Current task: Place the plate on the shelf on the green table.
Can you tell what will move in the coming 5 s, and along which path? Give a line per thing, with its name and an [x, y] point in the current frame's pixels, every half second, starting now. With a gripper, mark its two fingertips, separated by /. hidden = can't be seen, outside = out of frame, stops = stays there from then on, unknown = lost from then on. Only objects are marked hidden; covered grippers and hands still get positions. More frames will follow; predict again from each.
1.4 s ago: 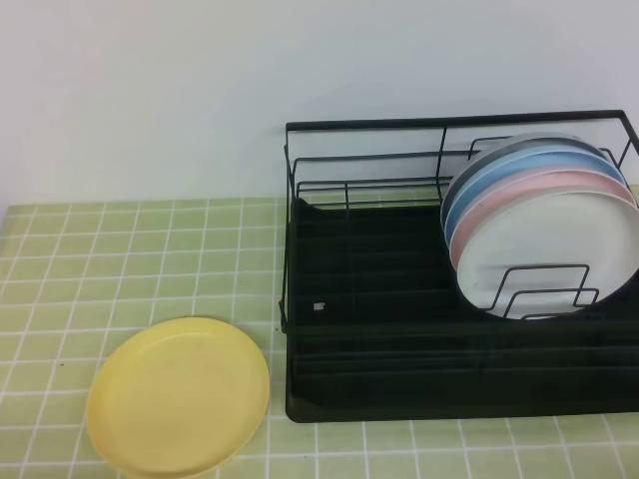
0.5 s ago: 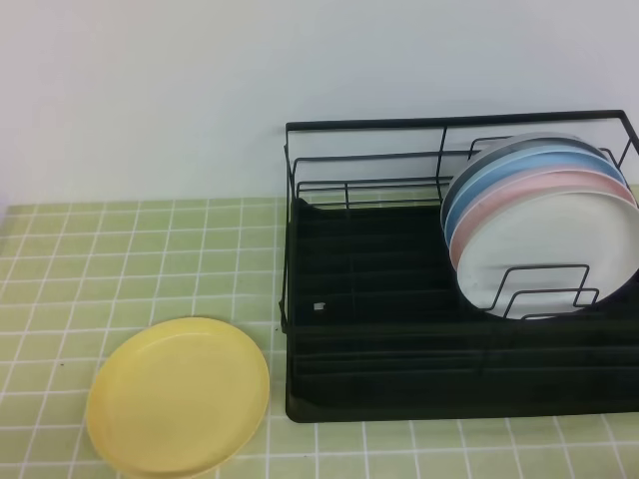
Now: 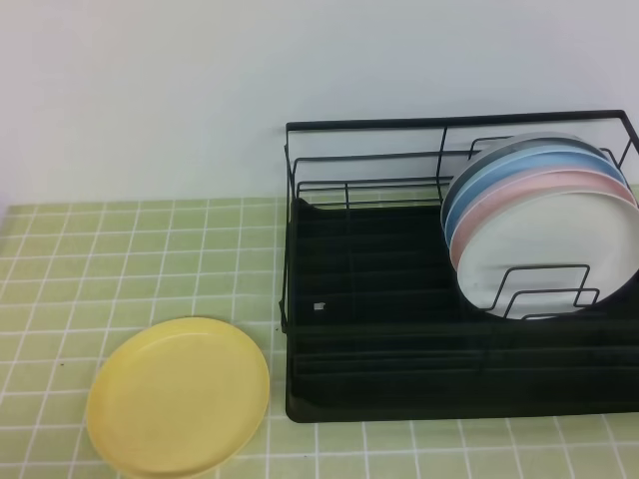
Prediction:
yellow plate: [179, 397] [179, 397] [179, 397] [179, 397] [179, 397] [179, 397] [179, 397] [179, 397] [179, 397] [180, 394] [171, 324]
left gripper: outside outside [20, 337]/[20, 447] [40, 321]/[48, 381] [48, 320]/[48, 346] [65, 334]/[59, 339] [87, 357]/[79, 349] [110, 381]/[98, 359] [114, 391]/[106, 369] [108, 394]/[98, 385] [92, 316]/[85, 307]

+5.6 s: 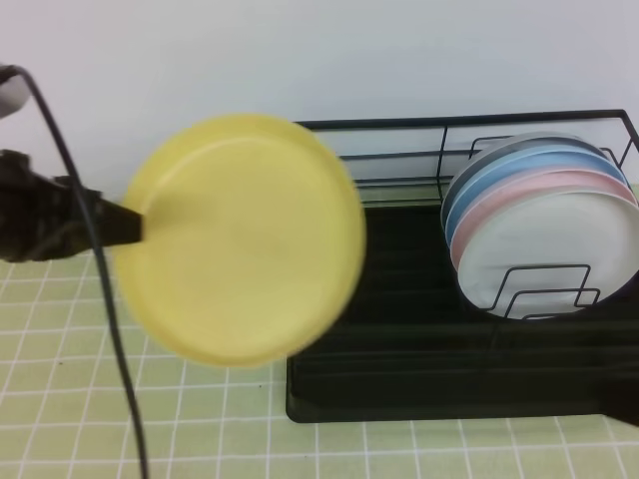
yellow plate: [239, 239] [371, 270] [401, 285] [427, 272] [493, 235] [547, 226] [554, 244] [553, 262] [548, 279] [551, 272] [551, 270]
left gripper: [141, 228]/[135, 232] [258, 235]/[250, 238] [283, 243]/[275, 247] [303, 249]/[295, 247] [300, 232]/[294, 226] [244, 228]/[240, 224] [240, 227]/[236, 223] [240, 226]/[236, 222] [238, 228]/[234, 224] [233, 233]/[229, 229] [188, 264]/[184, 260]
right gripper: [599, 391]/[606, 409] [535, 311]/[529, 335] [488, 273]/[496, 279] [503, 253]/[511, 254] [553, 211]/[562, 200] [592, 198]/[601, 173] [594, 222]/[599, 196] [597, 243]/[601, 220] [609, 258]/[611, 234] [632, 251]/[633, 212] outside

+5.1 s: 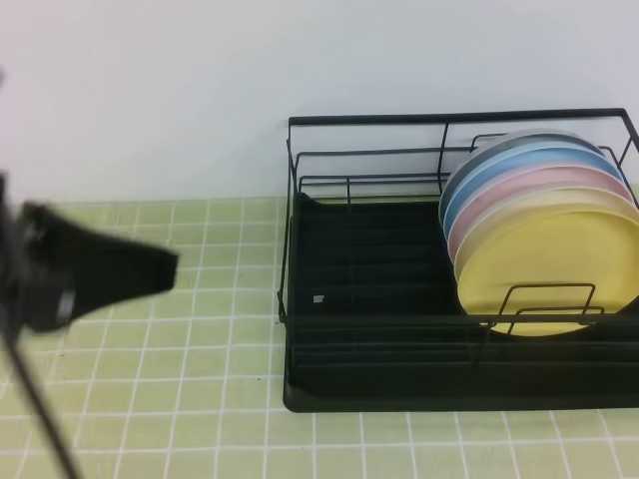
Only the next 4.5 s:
left gripper: [177, 271]/[173, 267] [54, 386]/[46, 378] [40, 400]/[31, 392] [31, 408]/[22, 400] outside outside outside outside outside outside

